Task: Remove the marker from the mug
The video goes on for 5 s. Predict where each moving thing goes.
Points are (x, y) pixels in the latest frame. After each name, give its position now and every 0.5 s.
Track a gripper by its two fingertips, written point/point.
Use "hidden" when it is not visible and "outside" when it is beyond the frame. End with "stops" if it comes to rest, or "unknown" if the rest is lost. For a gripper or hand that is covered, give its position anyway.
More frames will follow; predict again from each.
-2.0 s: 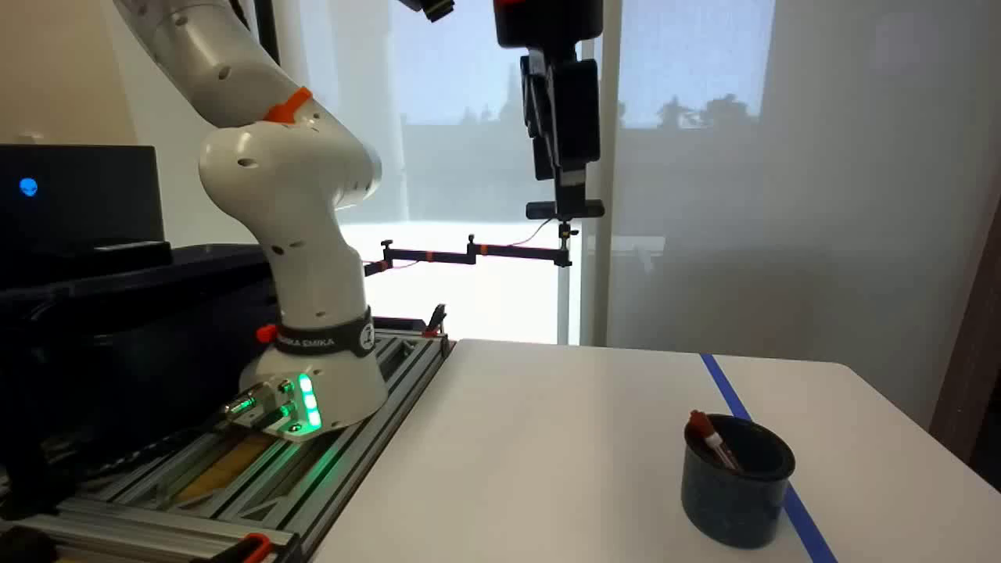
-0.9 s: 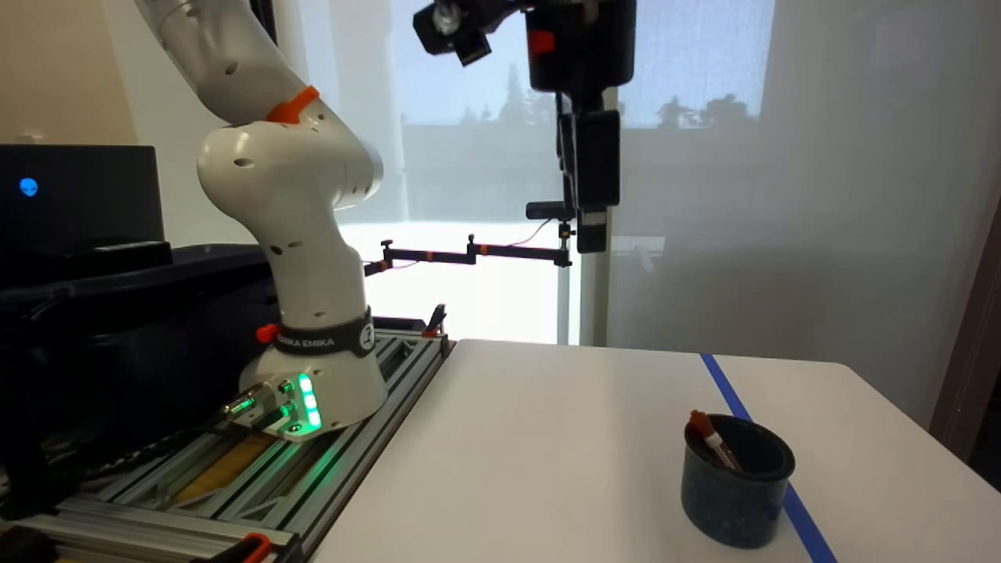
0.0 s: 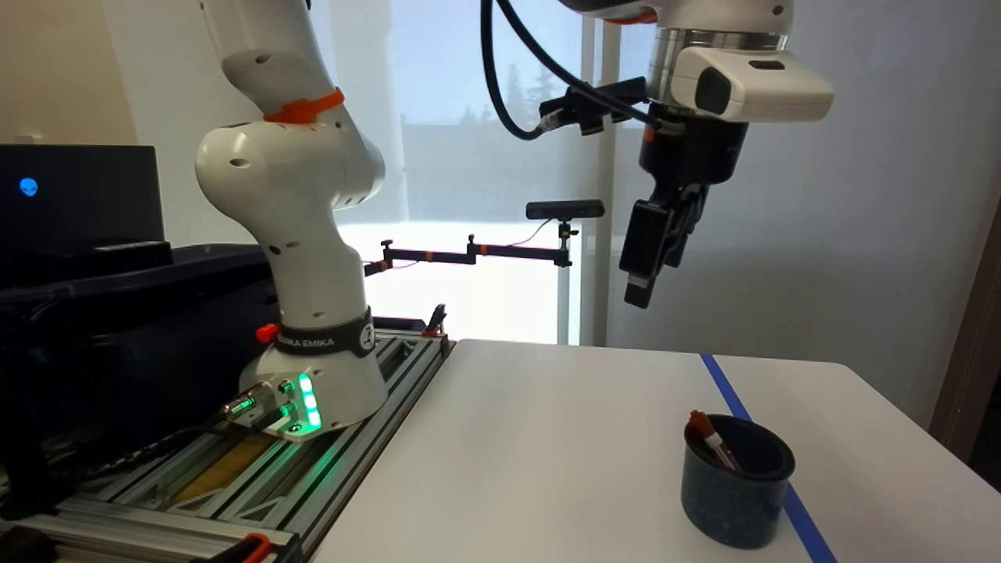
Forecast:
red Expo marker: (727, 458) (727, 458) (727, 458) (727, 458) (727, 458) (727, 458) (727, 458) (727, 458) (727, 458) (729, 450) (733, 437)
gripper: (635, 305)/(664, 268) (658, 334)/(699, 300) (681, 362)/(721, 327) (711, 390)/(747, 352) (726, 424)/(754, 387) (737, 440)/(750, 419) (729, 455)/(739, 436) (722, 464)/(733, 444) (717, 468)/(728, 447) (713, 467)/(718, 458) (719, 454)/(724, 445)

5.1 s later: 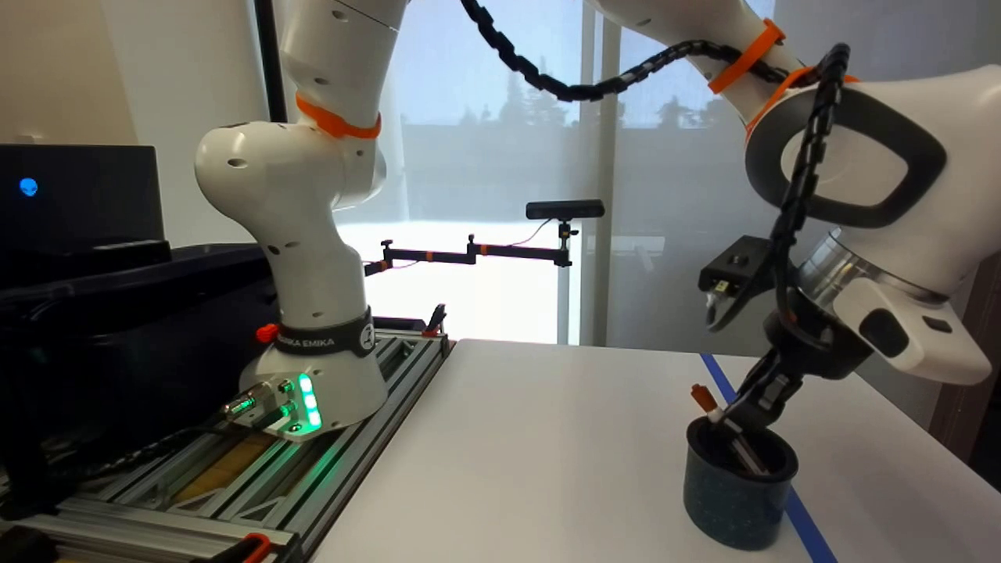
red Expo marker: (734, 433) (694, 386) (639, 375) (612, 393) (603, 419) (603, 451) (604, 475) (606, 487) stops
gripper: (719, 441)/(723, 431) (685, 383)/(689, 375) (624, 377)/(626, 367) (598, 399)/(598, 388) (593, 424)/(590, 411) (597, 462)/(592, 448) (599, 486)/(593, 471) (610, 499)/(590, 455) (617, 507)/(599, 444) (565, 541)/(576, 481) (552, 492)/(570, 446)

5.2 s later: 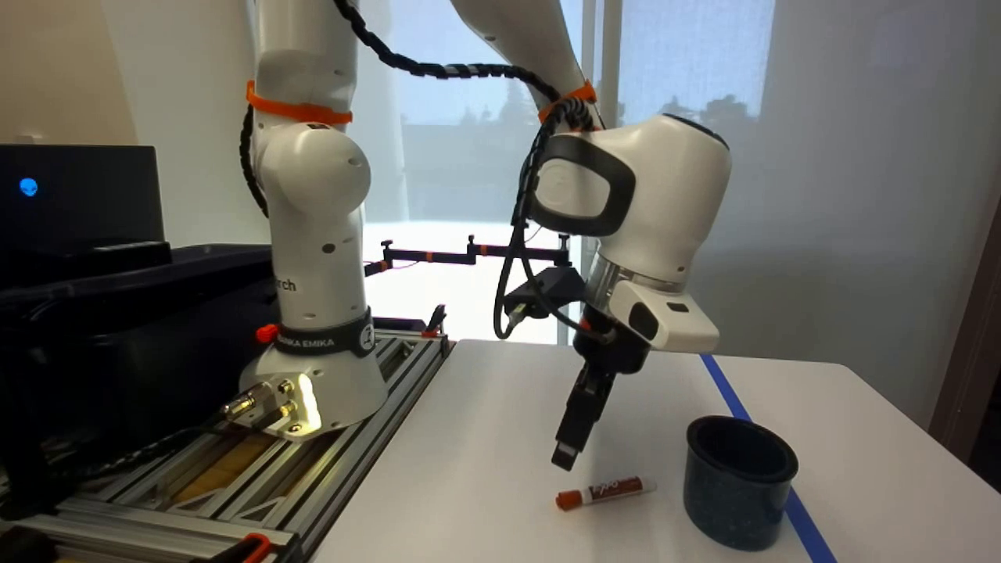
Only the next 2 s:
gripper: (561, 464)/(578, 420) (579, 414)/(592, 371) (573, 420)/(587, 377) stops

